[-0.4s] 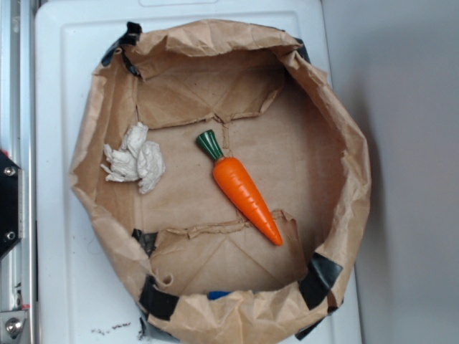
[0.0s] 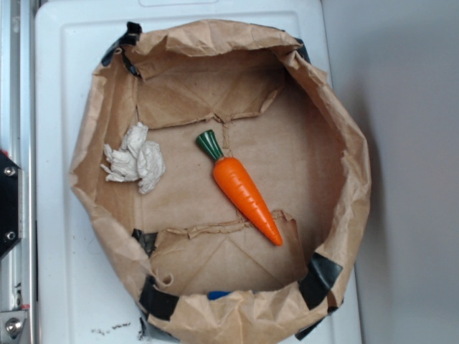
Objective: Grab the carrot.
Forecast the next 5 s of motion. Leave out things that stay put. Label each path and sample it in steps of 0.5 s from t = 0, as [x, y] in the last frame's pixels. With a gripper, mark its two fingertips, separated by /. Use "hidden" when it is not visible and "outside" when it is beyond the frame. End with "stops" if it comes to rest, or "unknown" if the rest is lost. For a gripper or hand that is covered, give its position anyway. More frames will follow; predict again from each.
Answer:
orange toy carrot: [240, 187] [240, 187] [240, 187] [240, 187] [240, 187] [240, 187] [240, 187] [240, 187] [240, 187] [262, 175] [268, 168]
robot's right gripper: outside [99, 29]/[104, 137] [144, 17]/[143, 117] [176, 35]/[161, 130] [215, 113]/[190, 199] [228, 138]/[199, 208] [239, 137]/[203, 198] [213, 133]/[174, 189] [243, 148]/[209, 203] [299, 150]/[270, 201] [293, 166]/[277, 192]

